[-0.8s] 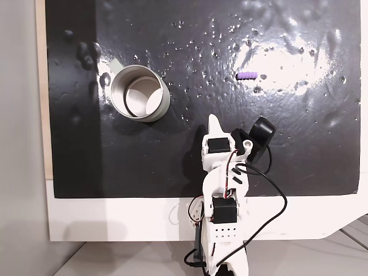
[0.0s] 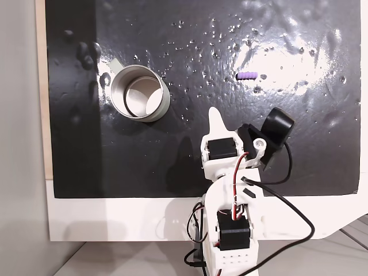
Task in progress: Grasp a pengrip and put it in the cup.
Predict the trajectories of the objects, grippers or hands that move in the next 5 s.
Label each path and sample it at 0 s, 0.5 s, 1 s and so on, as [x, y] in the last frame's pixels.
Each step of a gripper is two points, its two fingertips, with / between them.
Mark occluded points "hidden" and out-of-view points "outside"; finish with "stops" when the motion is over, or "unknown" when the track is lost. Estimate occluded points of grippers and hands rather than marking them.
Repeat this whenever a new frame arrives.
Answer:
gripper: [217, 108]/[217, 107] [234, 91]/[235, 76] [246, 74]/[248, 51] [242, 83]/[240, 63] [256, 89]/[254, 71] [255, 86]/[253, 69] [256, 83]/[255, 81] [270, 65]/[270, 64] [207, 57]/[207, 56] [141, 87]/[141, 86] [140, 91]/[124, 66]

